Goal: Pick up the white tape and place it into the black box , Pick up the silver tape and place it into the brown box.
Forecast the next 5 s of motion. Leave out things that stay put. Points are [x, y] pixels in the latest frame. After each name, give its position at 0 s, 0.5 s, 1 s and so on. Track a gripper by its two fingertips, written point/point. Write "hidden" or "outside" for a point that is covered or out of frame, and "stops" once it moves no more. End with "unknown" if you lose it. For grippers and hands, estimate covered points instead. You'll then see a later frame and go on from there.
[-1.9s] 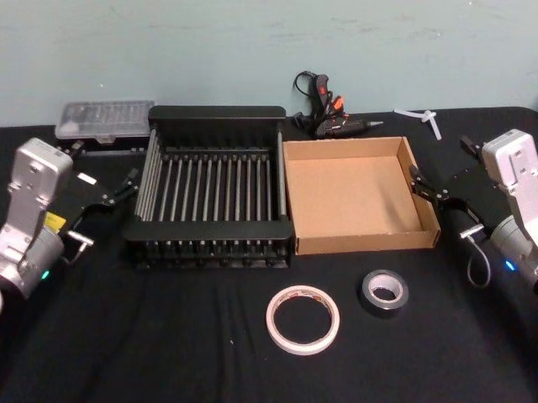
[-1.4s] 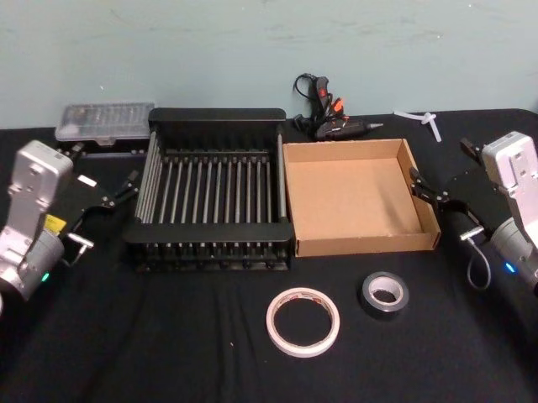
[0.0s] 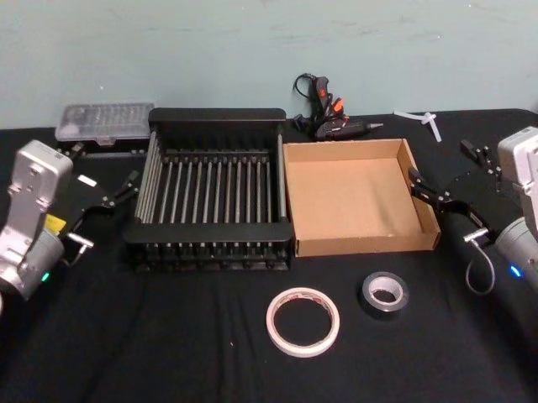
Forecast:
robot's right gripper: [413, 161]/[461, 139] [408, 159]/[458, 138] [398, 171]/[448, 150] [387, 204]/[435, 184] [387, 241]/[434, 225] [385, 267]/[431, 250] [386, 274]/[432, 258] [382, 279]/[427, 262] [381, 279]/[426, 263] [381, 279]/[426, 263] [388, 276]/[419, 265]

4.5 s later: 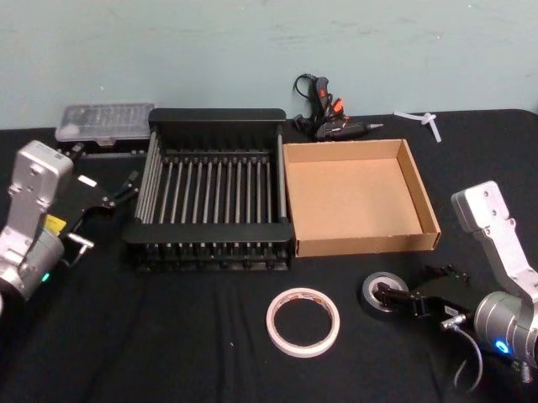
silver tape roll: [384, 294] [385, 295] [392, 293] [393, 291] [393, 273] [397, 245] [399, 204] [391, 179] [381, 167] [372, 169] [367, 180]
robot's right gripper: [381, 279]/[426, 263] [388, 276]/[419, 265] [400, 273]/[410, 269] [401, 271]/[409, 268] [399, 252]/[408, 249] [407, 226]/[416, 222] [410, 186]/[419, 182] [402, 150]/[410, 146] [389, 143]/[397, 139] [380, 153]/[388, 149] [376, 159]/[384, 156]

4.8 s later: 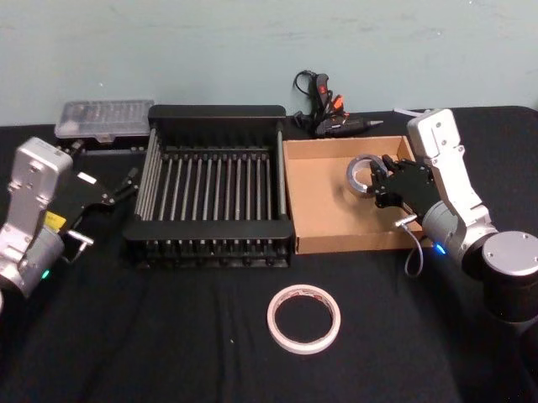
silver tape roll: [367, 176] [366, 185] stops
robot's right gripper: [376, 159]/[384, 156] [375, 159]/[385, 155] [363, 163]/[395, 149] [357, 166]/[402, 146] [357, 165]/[402, 146] [357, 169]/[403, 149] [351, 204]/[395, 177] [341, 253]/[381, 222] [328, 283]/[368, 251] [320, 302]/[359, 269] [311, 310]/[349, 276]

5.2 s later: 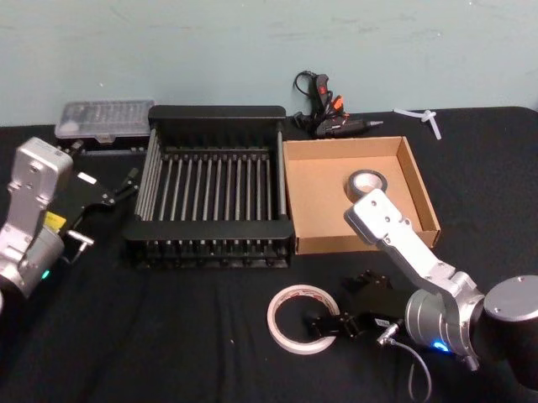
white tape roll: [303, 320] [303, 320] [303, 320] [303, 320] [304, 320] [308, 325] [310, 331] [308, 319] [308, 287] [304, 248] [289, 212]
robot's right gripper: [309, 311]/[346, 278] [306, 312]/[344, 278] [307, 314]/[344, 281] [306, 315]/[343, 282] [309, 311]/[339, 285] [319, 303]/[332, 292] [324, 300]/[329, 296] [322, 293]/[326, 289] [322, 258]/[326, 254] [327, 215]/[332, 211] [316, 170]/[321, 166]

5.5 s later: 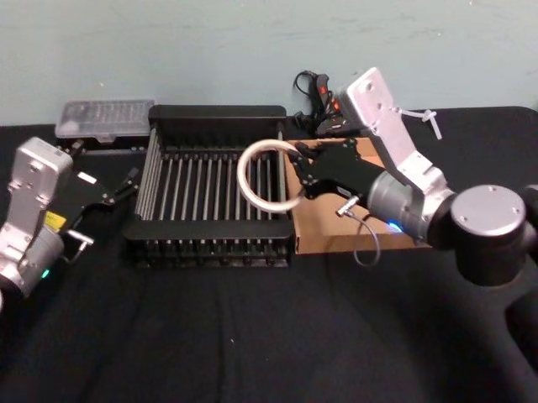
white tape roll: [273, 175] [248, 168] [230, 166] [218, 169] [219, 177] [227, 199] stops
robot's right gripper: [291, 148]/[296, 144] [260, 137]/[265, 133] [240, 135]/[244, 131] [231, 142]/[235, 139] [229, 143]/[236, 137] [220, 149]/[242, 129] [213, 156]/[249, 123] [228, 145]/[266, 112] [279, 126]/[322, 96] [351, 135]/[398, 110] [370, 156]/[417, 131]

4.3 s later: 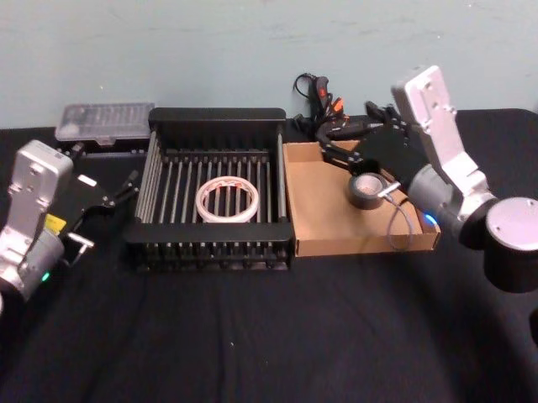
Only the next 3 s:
robot's right gripper: [322, 128]/[367, 101] [366, 147]/[413, 122] [373, 169]/[420, 143] stops

